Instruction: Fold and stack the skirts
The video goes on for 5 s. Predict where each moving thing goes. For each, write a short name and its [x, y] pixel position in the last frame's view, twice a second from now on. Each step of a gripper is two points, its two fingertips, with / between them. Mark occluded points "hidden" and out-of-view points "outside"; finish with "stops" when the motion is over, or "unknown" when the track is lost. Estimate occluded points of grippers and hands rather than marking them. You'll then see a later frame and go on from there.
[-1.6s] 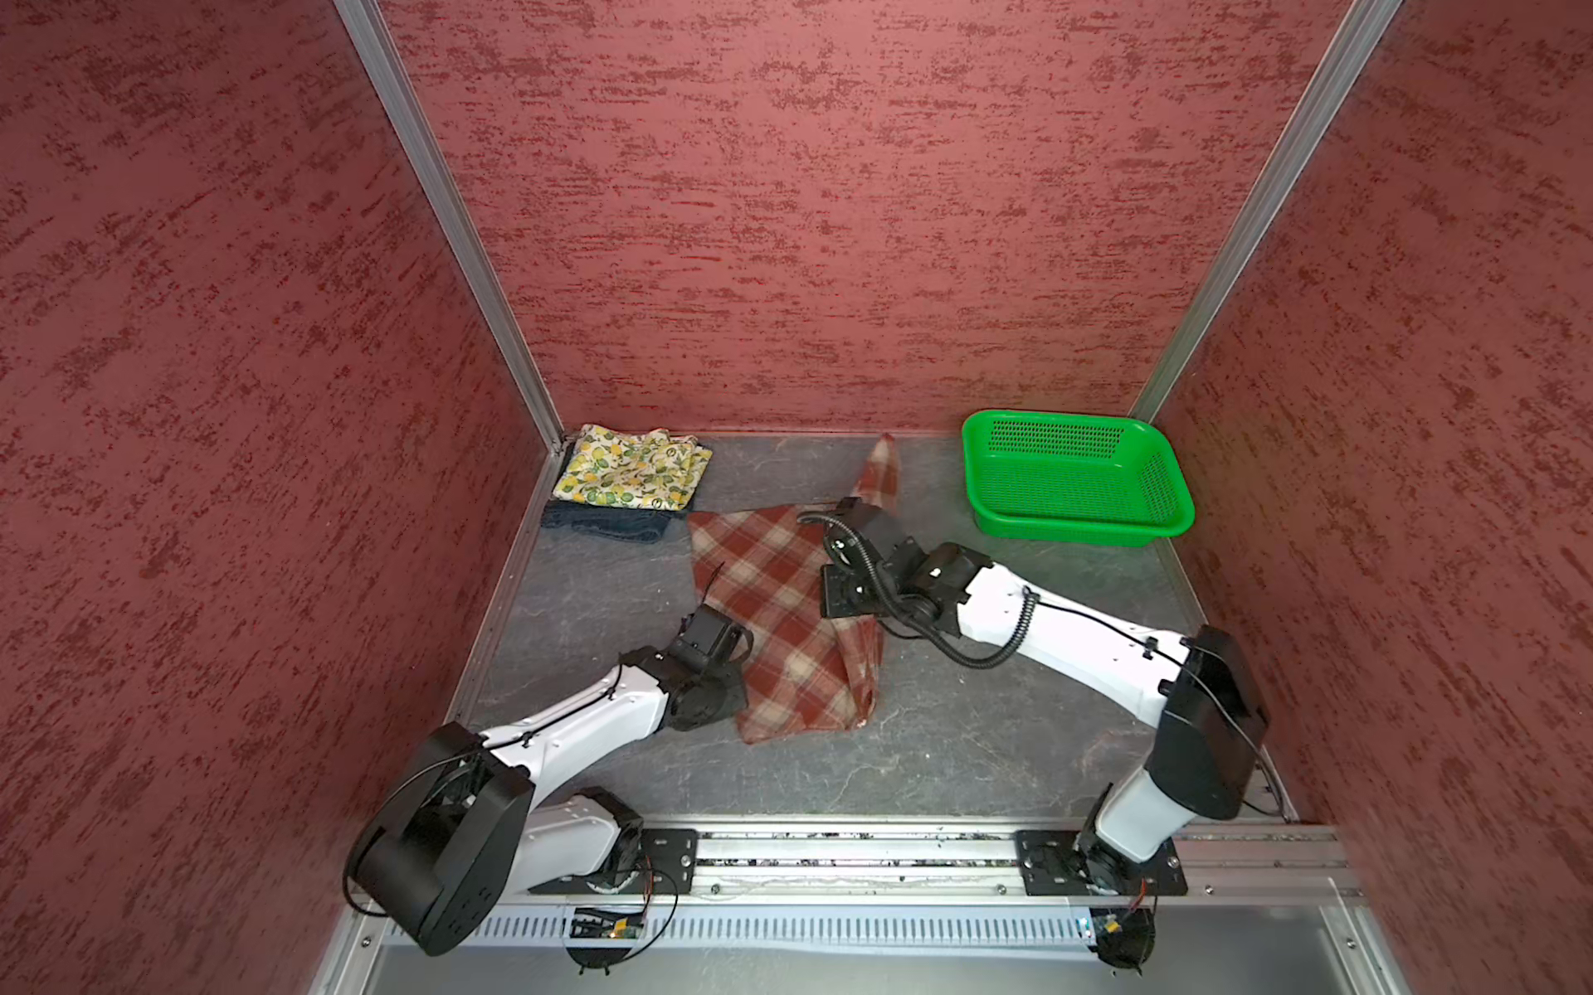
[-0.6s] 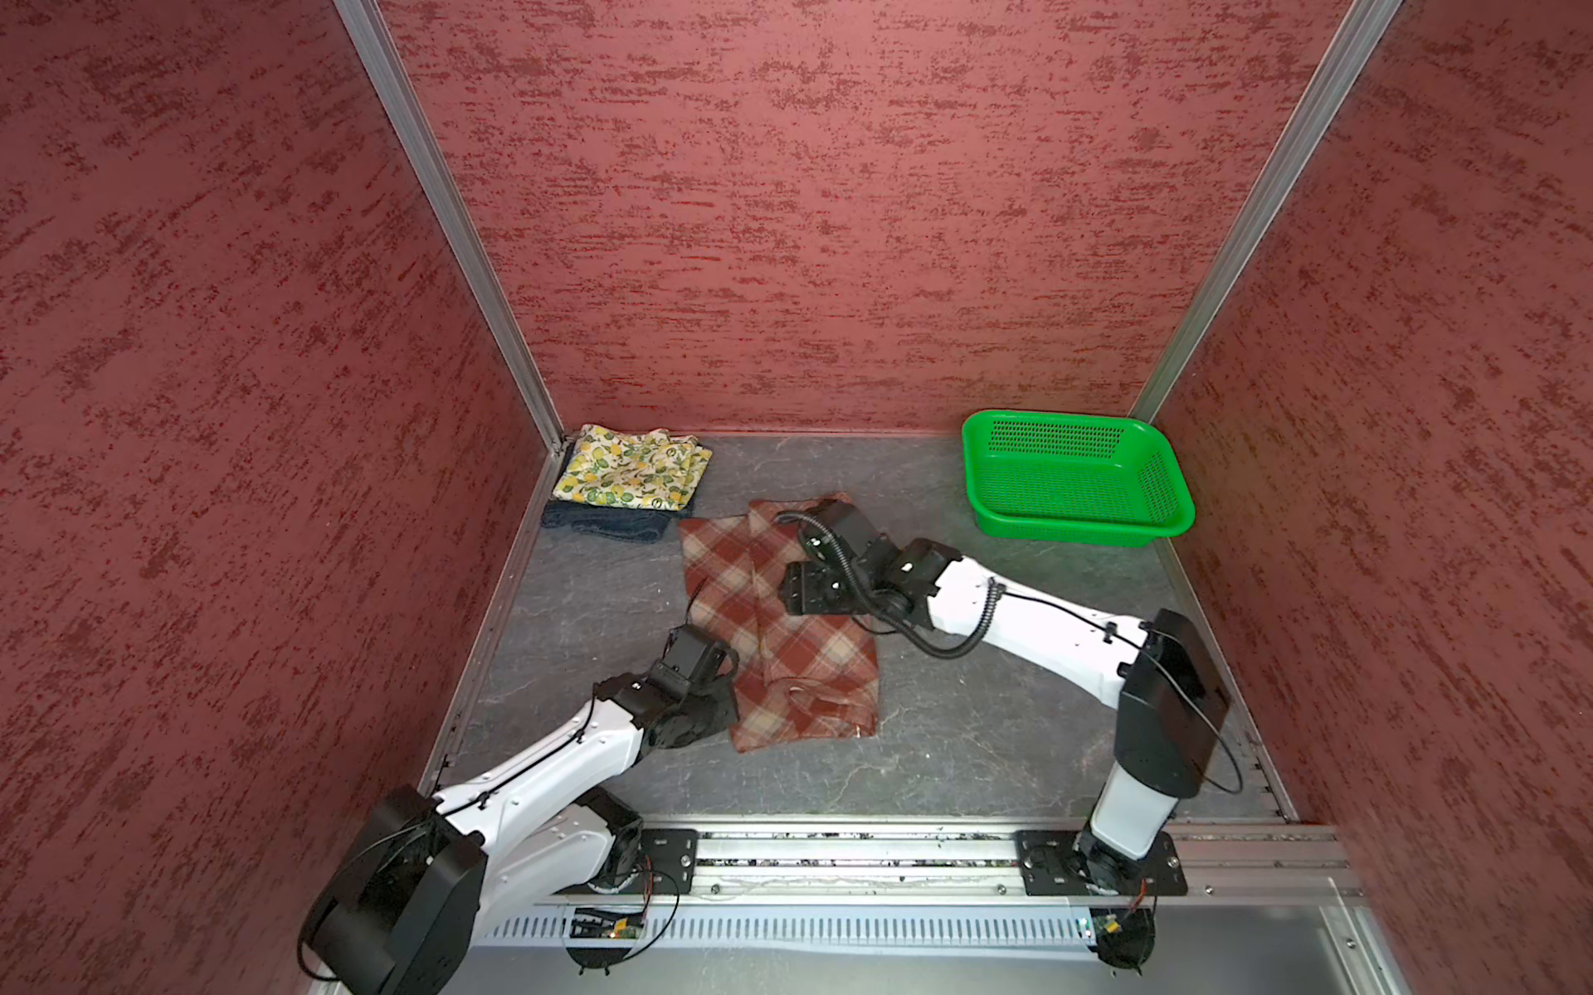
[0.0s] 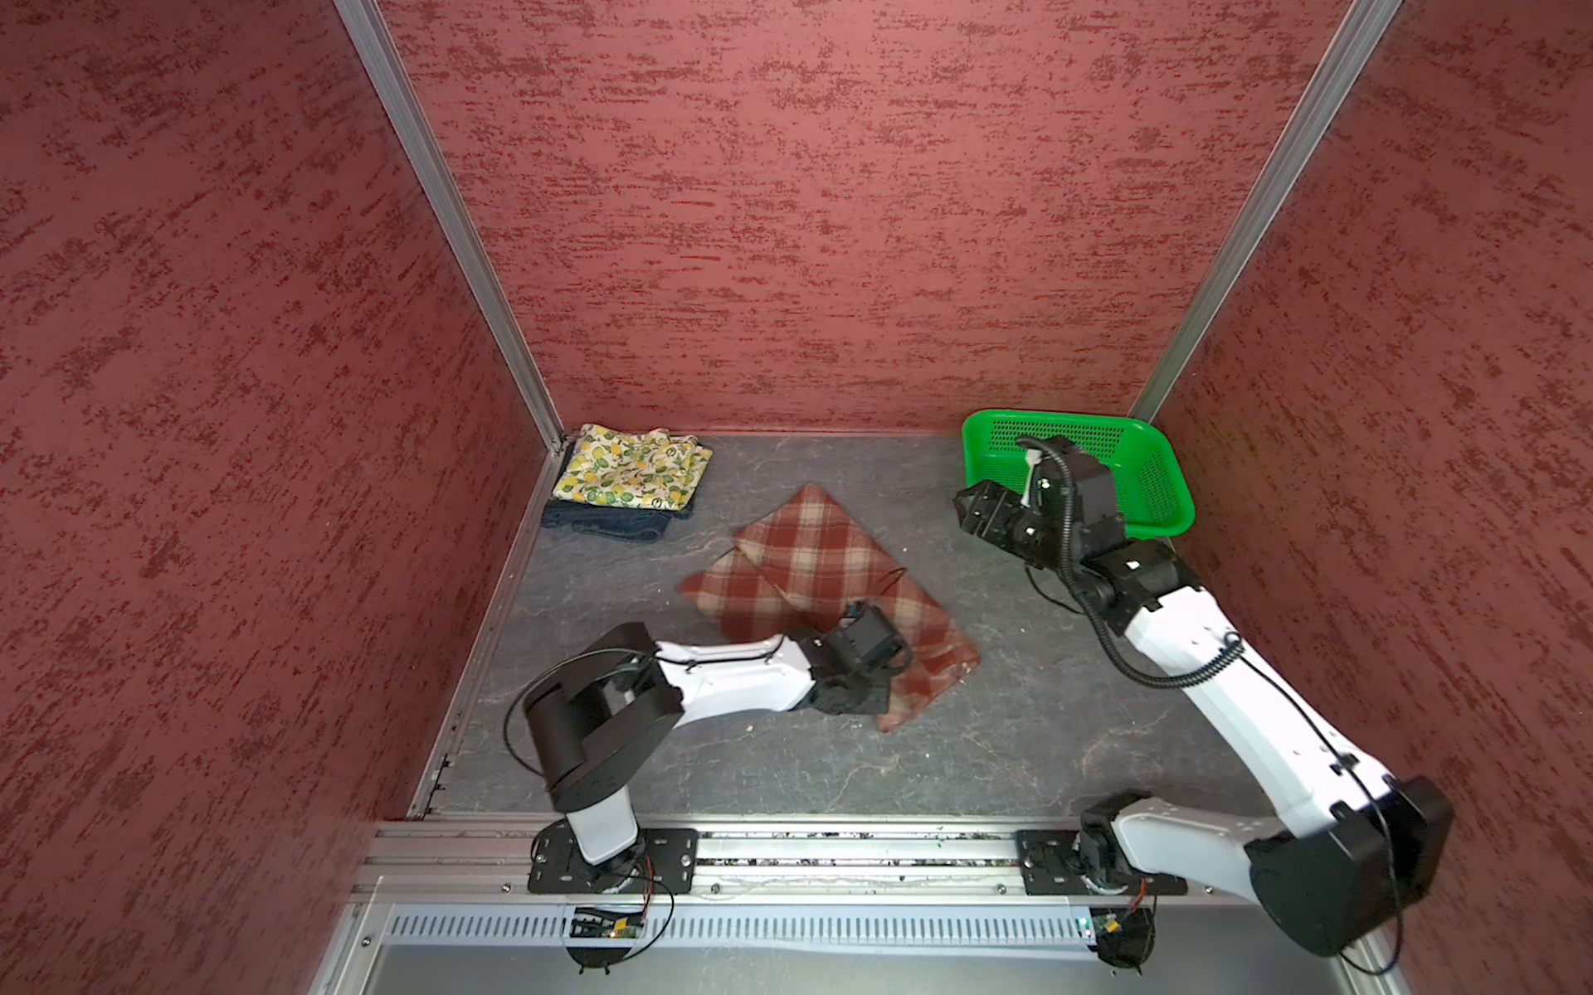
red plaid skirt: [829, 599] [845, 599] [861, 599] [858, 595] [824, 582] [811, 590] [811, 589] [812, 586] [816, 583] [821, 590] [814, 597]
robot's left gripper: [868, 695]/[873, 696] [785, 645]/[833, 636] [747, 634]/[791, 622] [743, 644]/[783, 632] [707, 632]/[734, 614] [683, 603]/[706, 577] [698, 577]/[707, 566] [703, 549]/[705, 548] [694, 458]/[695, 457] [682, 536]/[683, 535] [681, 626]/[682, 625]
robot's right gripper: [955, 498]/[999, 519] [955, 530]/[1006, 548] [955, 615]/[999, 636] [951, 607]/[968, 620] [898, 565]/[900, 566] [923, 588]/[925, 589] [920, 581]/[923, 582] [926, 579]/[929, 580] [939, 512]/[942, 514] [953, 578]/[956, 580] [934, 647]/[937, 649]

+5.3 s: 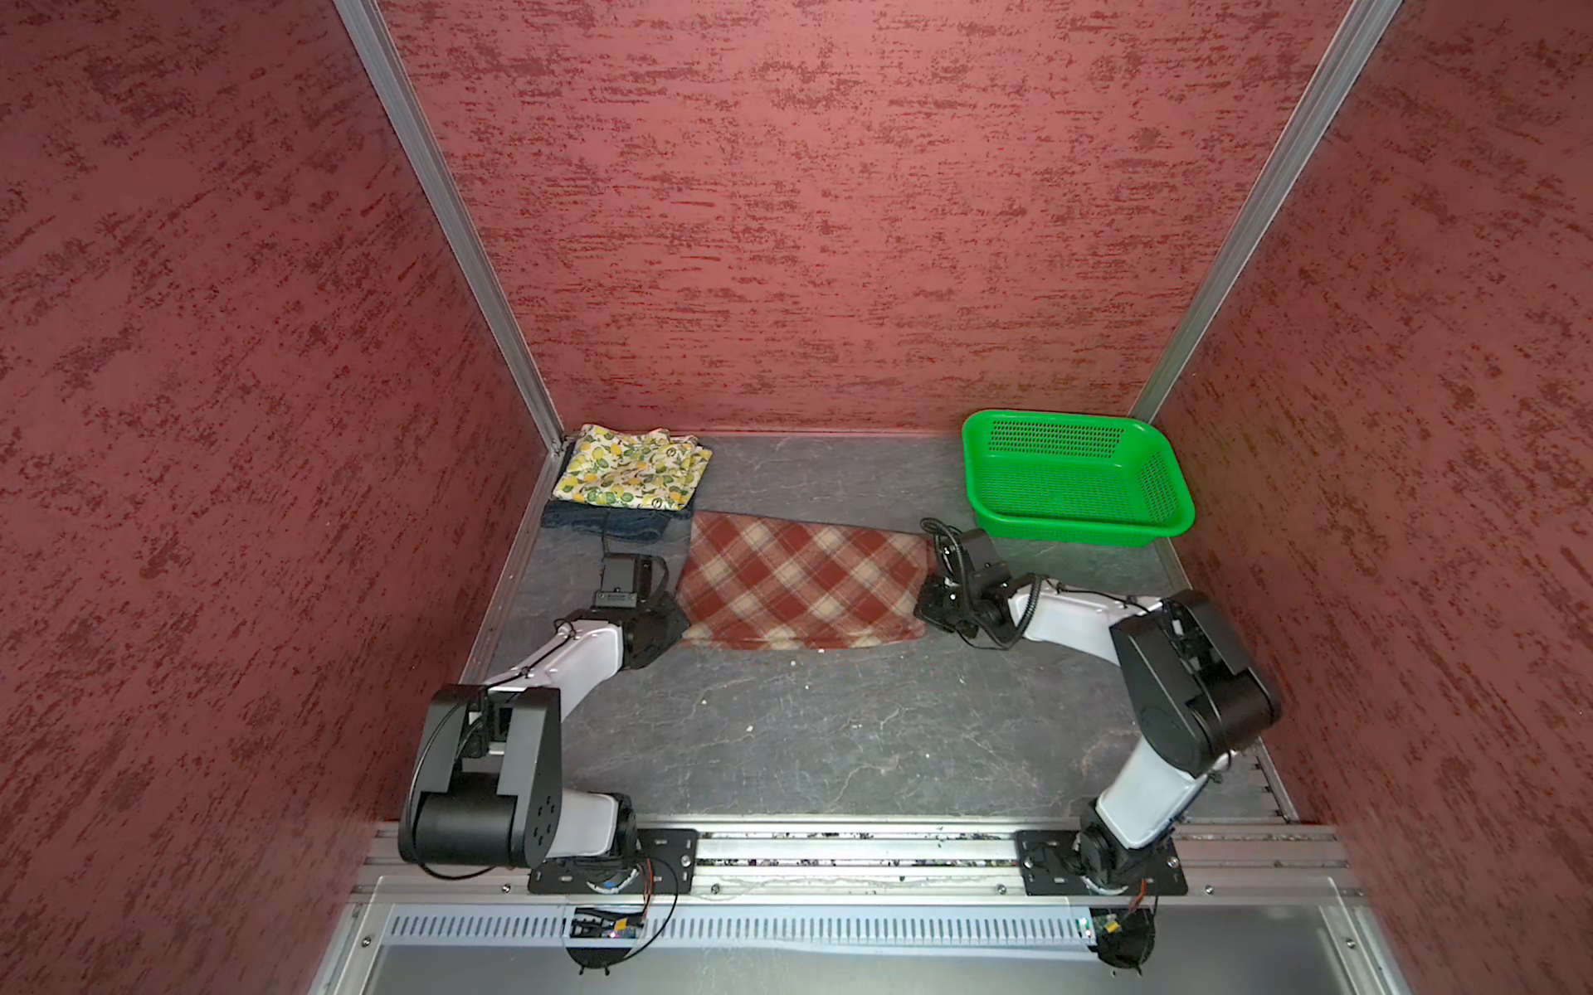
red plaid skirt: [799, 582] [793, 576] [796, 575] [794, 571] [794, 577] [792, 575] [792, 575] [790, 576] [812, 587] [838, 584] [864, 575]
robot's left gripper: [674, 629]/[675, 628] [680, 642]/[682, 641] [685, 635]/[687, 634] [672, 578]/[674, 577] [661, 618]/[662, 617] [660, 621]/[661, 620] [640, 626]/[661, 608] [642, 605]/[674, 580] [673, 599]/[703, 583] [725, 590]/[729, 588] [768, 599]/[769, 599]
robot's right gripper: [919, 608]/[922, 610] [910, 566]/[933, 575] [923, 577]/[929, 580] [920, 537]/[923, 539] [921, 583]/[924, 585] [911, 579]/[945, 595] [893, 570]/[926, 585] [898, 571]/[901, 571] [929, 581]/[933, 581] [940, 541]/[944, 541] [930, 511]/[934, 511]

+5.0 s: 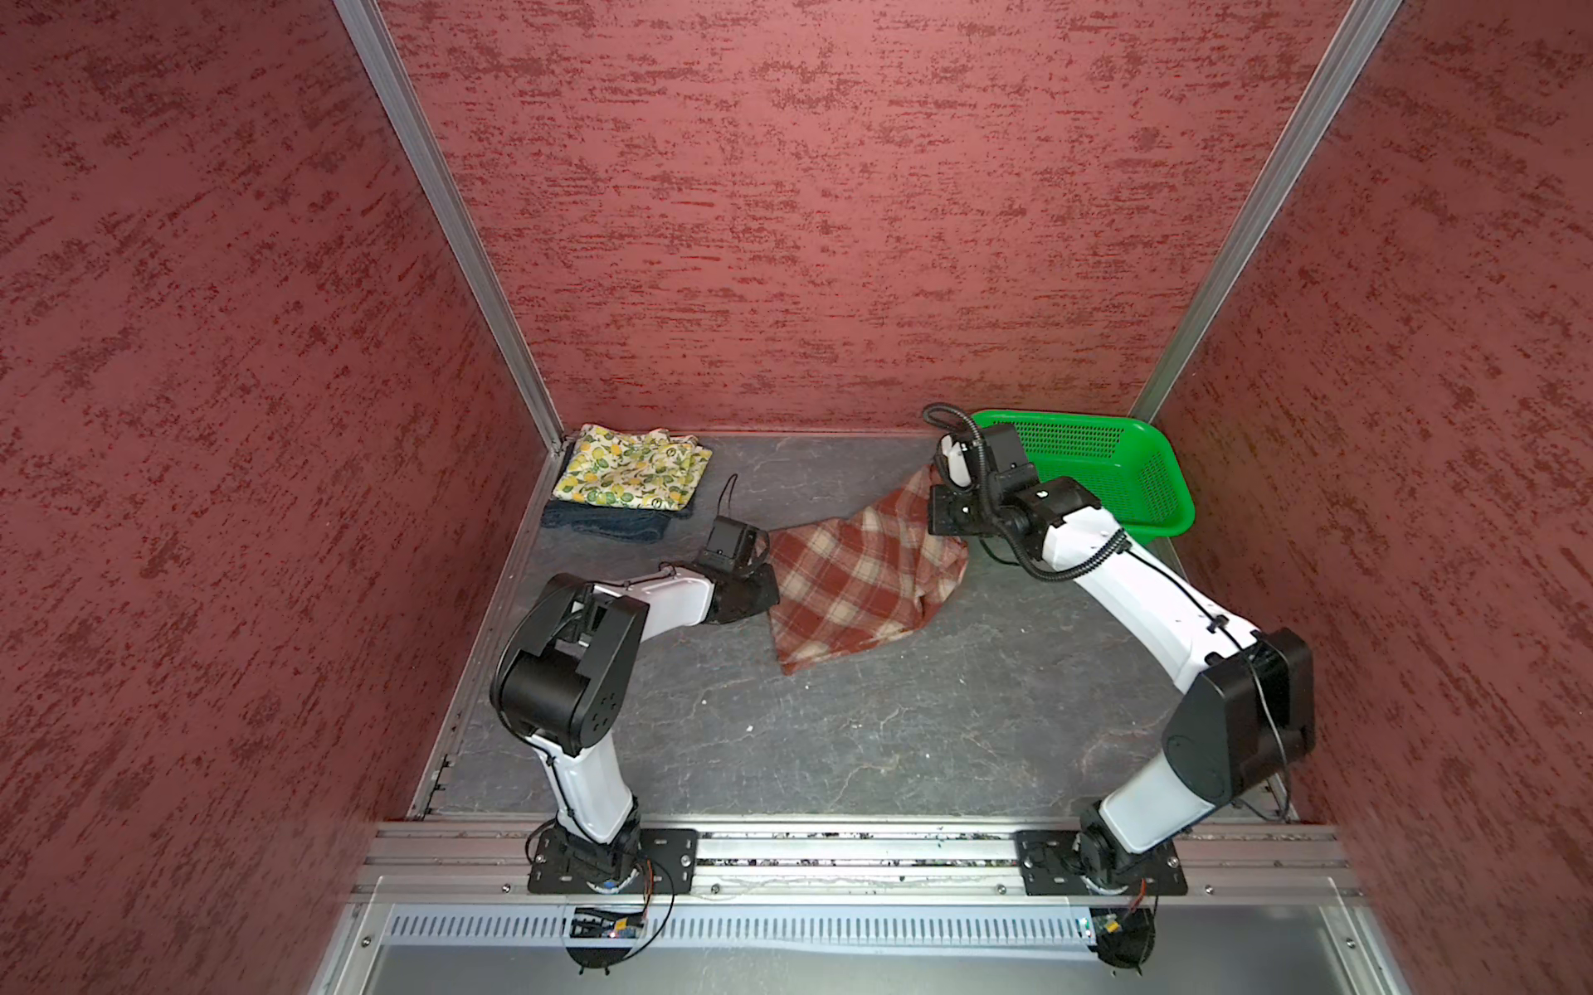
red plaid skirt: [864, 575] [844, 602] [839, 609] [828, 611] stops
robot's left gripper: [768, 599]/[769, 599] [777, 607]/[778, 607] [774, 612]/[775, 612] [766, 617]/[767, 617] [720, 626]/[748, 611] [751, 584]/[782, 577] [746, 582]/[761, 579] [725, 567]/[762, 553] [724, 641]/[770, 624] [747, 615]/[789, 602] [757, 607]/[792, 598]
robot's right gripper: [930, 511]/[934, 511] [848, 558]/[852, 557] [818, 595]/[835, 591] [822, 570]/[863, 571] [848, 570]/[888, 574] [860, 614]/[896, 615] [861, 634]/[892, 634] [863, 573]/[908, 574] [862, 572]/[912, 569] [858, 590]/[898, 589] [853, 591]/[883, 591]

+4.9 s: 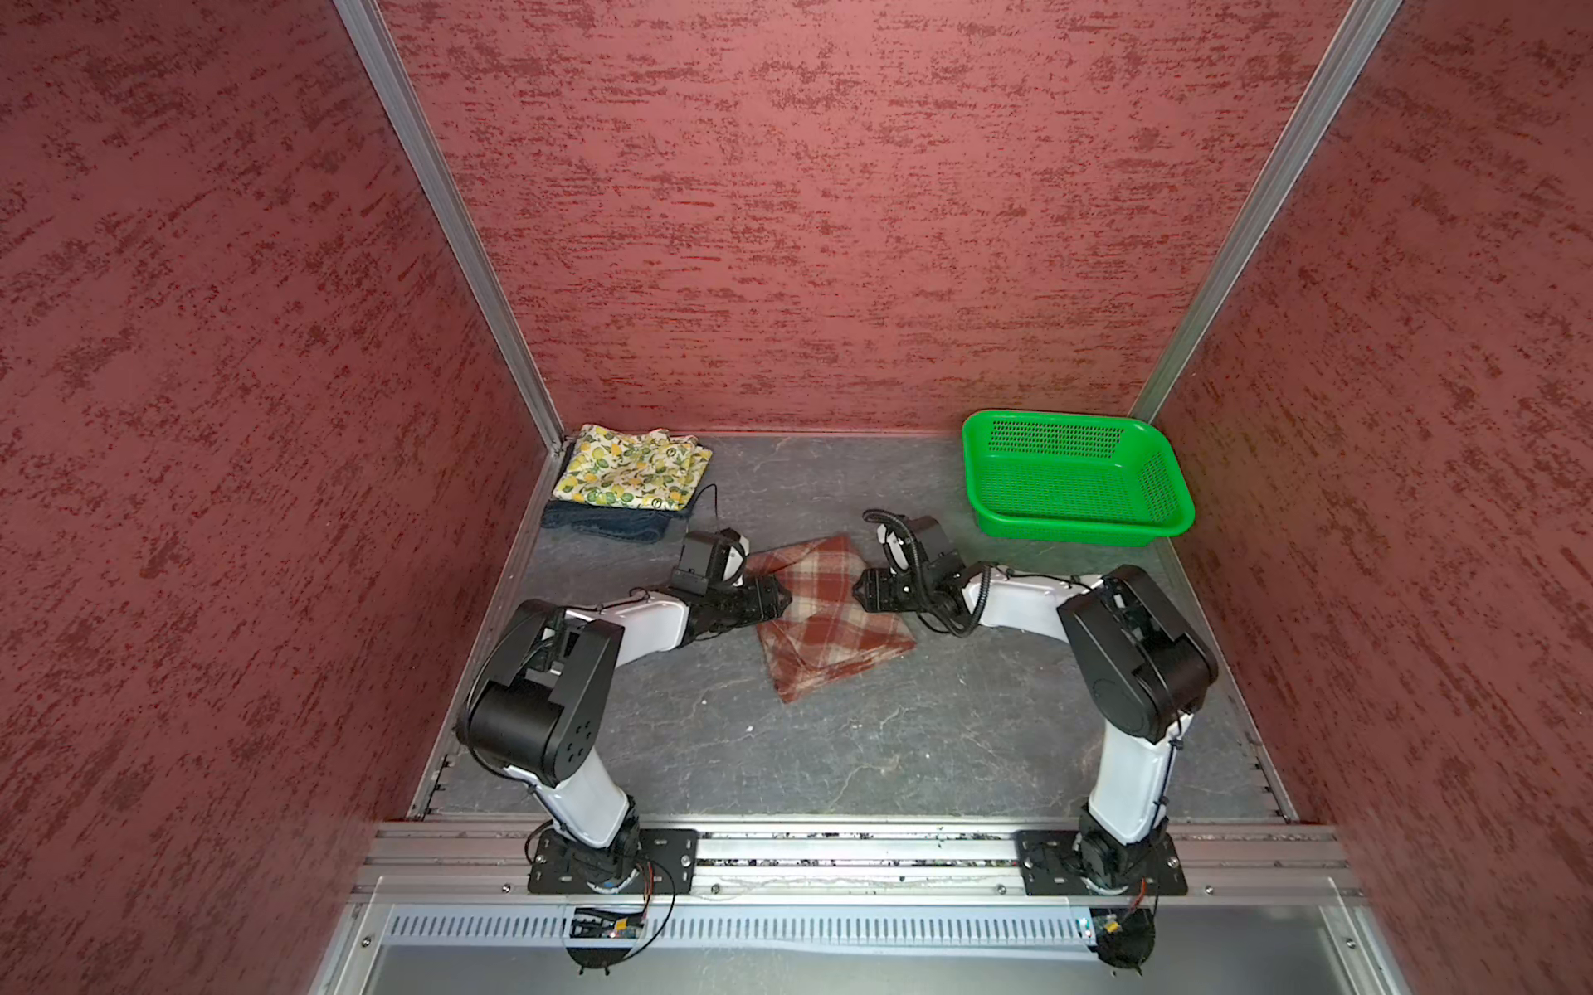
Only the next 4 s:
red plaid skirt: [824, 614] [832, 607] [822, 570] [778, 491] [700, 436] [632, 460] [621, 473] stops
robot's left gripper: [754, 610]/[790, 600] [787, 599]/[797, 597] [791, 542]/[795, 541] [757, 459]/[762, 457] [680, 402]/[684, 398] [603, 464]/[606, 460] [547, 486]/[589, 448] [581, 477]/[640, 452] [589, 568]/[645, 548]
robot's right gripper: [855, 591]/[885, 591] [849, 588]/[877, 589] [866, 562]/[905, 563] [898, 535]/[945, 536] [898, 536]/[945, 537] [898, 531]/[945, 532] [904, 530]/[959, 533] [1005, 515]/[1069, 527] [1074, 567]/[1136, 592]

